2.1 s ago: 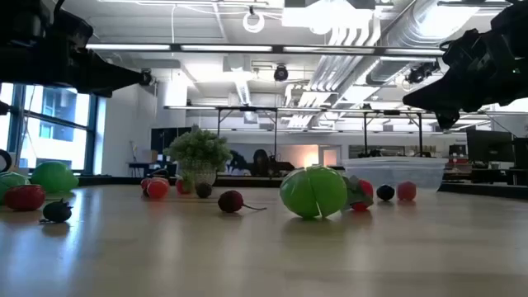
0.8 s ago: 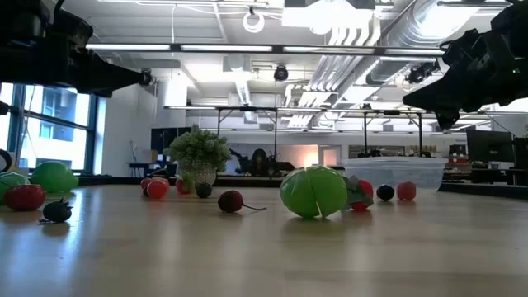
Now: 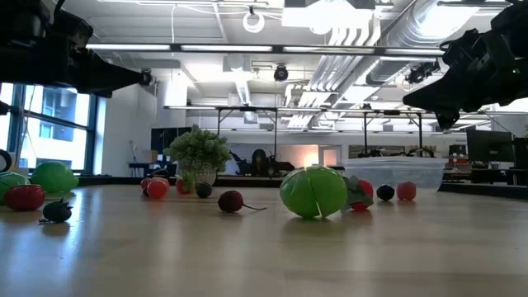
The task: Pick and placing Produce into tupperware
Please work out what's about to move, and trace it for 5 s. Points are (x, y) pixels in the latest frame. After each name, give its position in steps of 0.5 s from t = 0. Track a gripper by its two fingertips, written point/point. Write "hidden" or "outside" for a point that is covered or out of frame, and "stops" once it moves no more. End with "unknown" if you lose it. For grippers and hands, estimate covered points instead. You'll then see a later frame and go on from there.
clear plastic container: (394, 176) (394, 176) (394, 176) (394, 176) (394, 176) (394, 176) (383, 175) (355, 174) (323, 173) (307, 173) (295, 172)
robot's left gripper: (145, 79)/(145, 79) (145, 63)/(145, 63) outside (148, 2)/(148, 2) (198, 44)/(198, 44) (193, 65)/(193, 65) (180, 72)/(180, 72) stops
robot's right gripper: (402, 104)/(402, 104) (400, 103)/(400, 103) (400, 57)/(400, 57) (403, 32)/(403, 32) (388, 98)/(388, 98) (374, 154)/(374, 154) (366, 179)/(366, 179) (324, 174)/(324, 174) (291, 176)/(291, 176) (258, 168)/(258, 168) (282, 174)/(282, 174)

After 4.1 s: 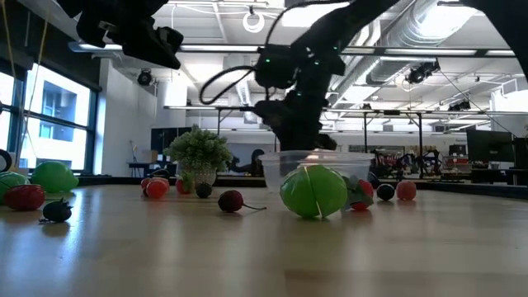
clear plastic container: (316, 173) (304, 173) (292, 172) (285, 172) stops
robot's left gripper: (180, 68)/(180, 68) (180, 68)/(180, 68) (180, 68)/(180, 68) (178, 69)/(178, 69) (165, 45)/(165, 45) (158, 35)/(158, 35) stops
robot's right gripper: (283, 176)/(283, 176) (258, 168)/(258, 168) (285, 175)/(285, 175) (284, 147)/(284, 147) (310, 77)/(312, 77) (380, 73)/(382, 75) (417, 127)/(419, 129) (407, 131)/(411, 135) (401, 151)/(405, 153) (408, 181)/(411, 181) (404, 195)/(407, 194)

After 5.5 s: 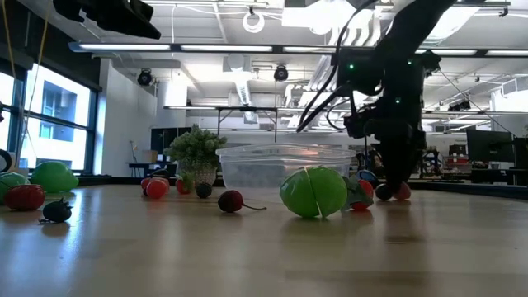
small pinkish-red fruit: (401, 191) (402, 191) (401, 191) (395, 163) (313, 102) (294, 159) (291, 182) (289, 184) stops
robot's right gripper: (391, 193)/(396, 192) (395, 196)/(400, 196) (396, 196)/(399, 196) (388, 166)/(391, 166) (295, 83)/(299, 88) (285, 164)/(288, 166) (282, 175)/(286, 178) (281, 175)/(287, 178) (287, 106)/(291, 111) (369, 46)/(376, 51) (402, 84)/(415, 87)

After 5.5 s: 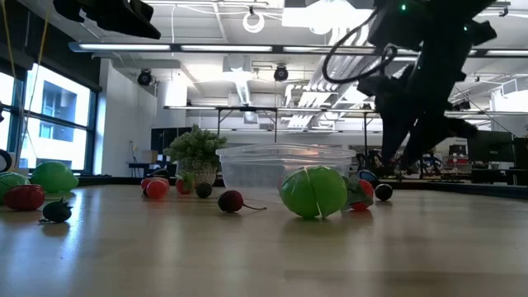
dark round berry: (384, 192) (381, 192) (374, 191) (375, 191) (375, 191) (378, 192) (381, 193) (382, 193) (381, 193) (380, 193) (354, 144)
robot's right gripper: (383, 163)/(398, 170) (377, 186)/(391, 191) (371, 185)/(383, 188) (371, 186)/(375, 185) (378, 189)/(372, 185) (377, 190)/(372, 188) (377, 194)/(372, 193) (382, 204)/(376, 203) (387, 207)/(381, 205) (389, 207)/(384, 206) (384, 190)/(381, 189)

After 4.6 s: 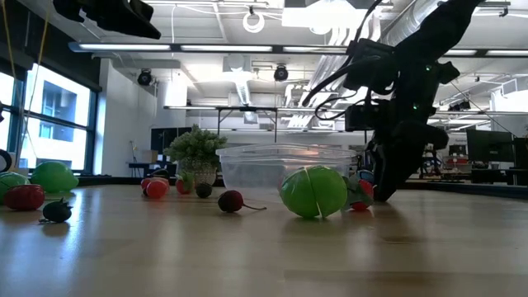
dark round berry: (380, 193) (347, 131) (301, 61) (275, 115) (279, 165) (281, 172) (282, 173) (282, 181) (274, 186) (272, 185) (270, 185)
robot's right gripper: (389, 207)/(385, 206) (384, 180)/(380, 180) (296, 65)/(296, 69) (270, 120)/(272, 123) (274, 170)/(276, 170) (276, 177)/(278, 177) (276, 177)/(279, 178) (275, 176)/(277, 177) (273, 160)/(276, 163) (308, 30)/(307, 41) (410, 10)/(395, 35)

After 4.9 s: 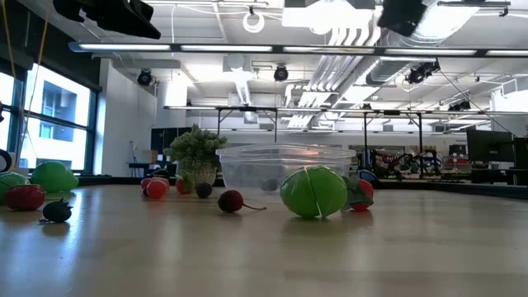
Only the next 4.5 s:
red radish with green leaves: (357, 194) (357, 194) (357, 194) (357, 194) (357, 194) (358, 194) (358, 194) (357, 194) (356, 194) (349, 174)
robot's right gripper: (392, 4)/(383, 27) (393, 108)/(376, 117) (396, 176)/(373, 172) (378, 170)/(353, 166) (374, 202)/(348, 195) (369, 198)/(341, 191) (372, 209)/(342, 203) (372, 210)/(343, 203) (369, 209)/(345, 204) (361, 187)/(339, 182)

